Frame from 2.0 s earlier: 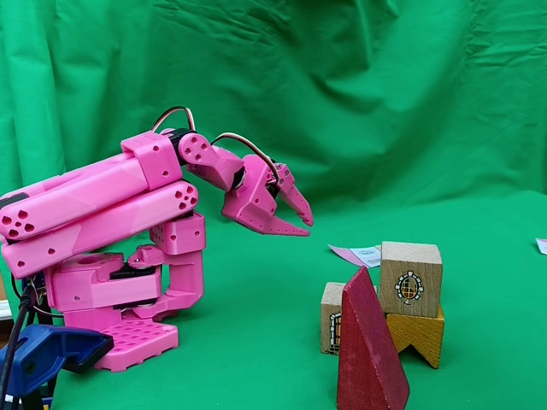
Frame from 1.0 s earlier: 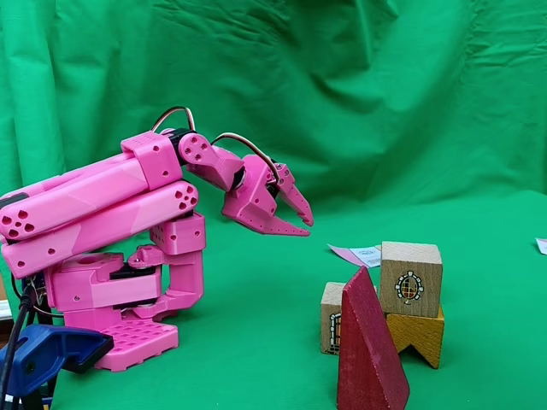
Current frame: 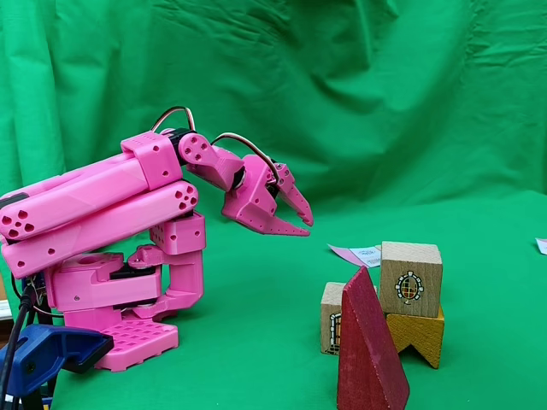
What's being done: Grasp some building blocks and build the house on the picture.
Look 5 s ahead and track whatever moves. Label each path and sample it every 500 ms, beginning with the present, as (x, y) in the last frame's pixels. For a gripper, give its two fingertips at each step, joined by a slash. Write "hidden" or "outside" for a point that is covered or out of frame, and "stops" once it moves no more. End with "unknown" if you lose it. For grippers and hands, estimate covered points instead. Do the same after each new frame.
pink robot gripper: (309, 233)/(311, 225) (309, 233)/(311, 225) (335, 214)/(337, 205) (361, 194)/(364, 185) (395, 196)/(398, 186) (415, 219)/(416, 207) (422, 233)/(422, 220) (419, 240)/(421, 224) (410, 249)/(414, 227) (400, 257)/(407, 230) (400, 268)/(406, 240)

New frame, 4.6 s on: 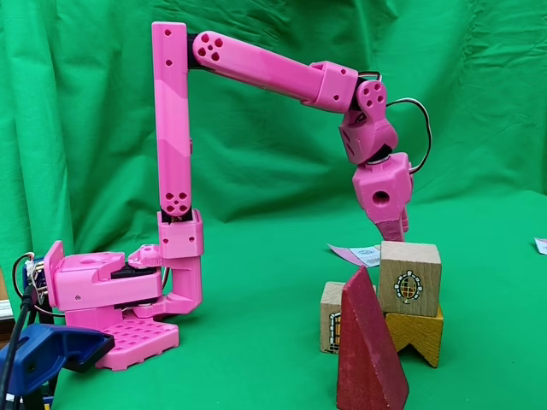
wooden cube with balcony window: hidden hidden hidden hidden hidden (424, 259) (422, 229) (388, 215) (373, 201) (381, 199) (382, 198)
pink robot gripper: (398, 259)/(406, 231) (400, 271)/(406, 242) (403, 282)/(407, 253) (405, 286)/(408, 261) (408, 284)/(410, 265) (421, 268)/(419, 252) (421, 239)/(419, 223) (387, 223)/(392, 207) (369, 208)/(379, 193) (375, 207)/(387, 191) (377, 205)/(389, 189)

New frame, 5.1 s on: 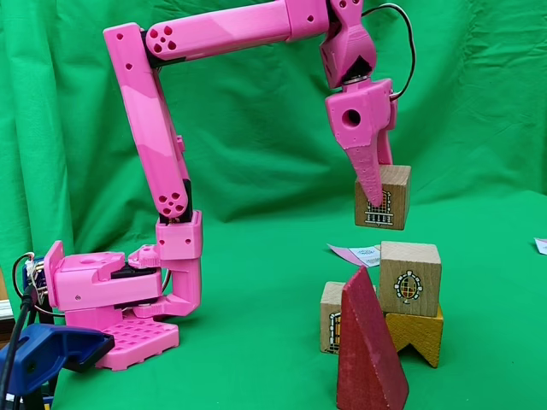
wooden cube with balcony window: (382, 197) (382, 198) (383, 188) (382, 183) (382, 183) (368, 187) (350, 193) (337, 206) (339, 214) (338, 231) (344, 230)
pink robot gripper: (377, 205)/(389, 189) (379, 205)/(382, 189) (381, 195)/(379, 179) (381, 190)/(379, 174) (381, 190)/(379, 174) (370, 194)/(363, 179) (356, 199)/(342, 184) (337, 212)/(333, 195) (337, 221)/(340, 203) (333, 237)/(344, 219) (339, 237)/(349, 218)

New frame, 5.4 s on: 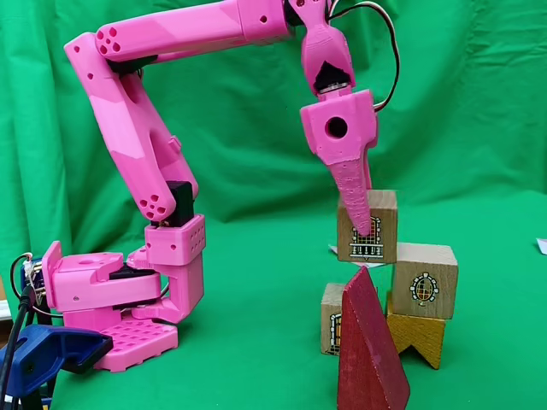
wooden cube with balcony window: (368, 226) (368, 226) (368, 226) (367, 226) (367, 226) (367, 226) (367, 226) (367, 226) (367, 226) (363, 230) (358, 237)
pink robot gripper: (364, 234)/(368, 215) (364, 234)/(368, 215) (365, 233)/(368, 215) (365, 234)/(368, 215) (365, 234)/(368, 216) (364, 235)/(368, 216) (364, 235)/(368, 216) (364, 235)/(368, 216) (364, 235)/(368, 216) (361, 239)/(365, 220) (355, 246)/(361, 226)

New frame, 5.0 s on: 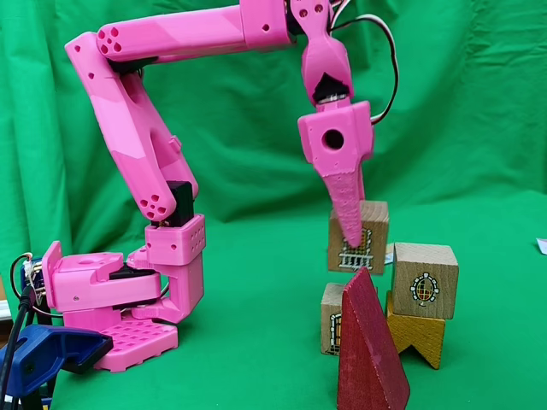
wooden cube with balcony window: (358, 237) (347, 247) (342, 267) stops
pink robot gripper: (355, 246)/(361, 226) (344, 256)/(352, 236) (345, 255)/(353, 227) (345, 255)/(353, 227) (349, 242)/(355, 215) (345, 244)/(359, 216) (333, 261)/(366, 229) (336, 279)/(375, 243) (353, 296)/(387, 258) (369, 313)/(399, 272) (360, 324)/(391, 282)

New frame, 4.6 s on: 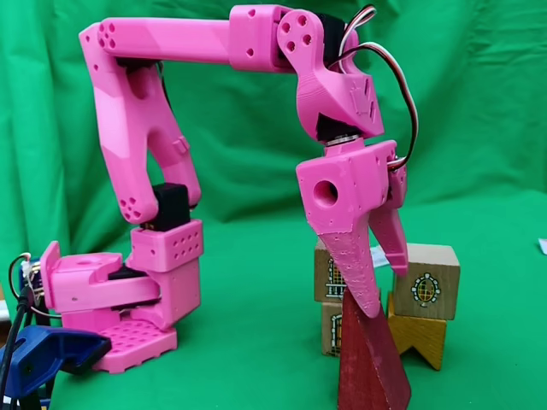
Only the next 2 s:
red triangular block: (369, 350) (358, 350) (346, 350) (330, 353) (307, 359)
pink robot gripper: (373, 316)/(402, 275) (357, 326)/(389, 284) (342, 335)/(375, 293) (328, 342)/(364, 300) (316, 343)/(354, 301)

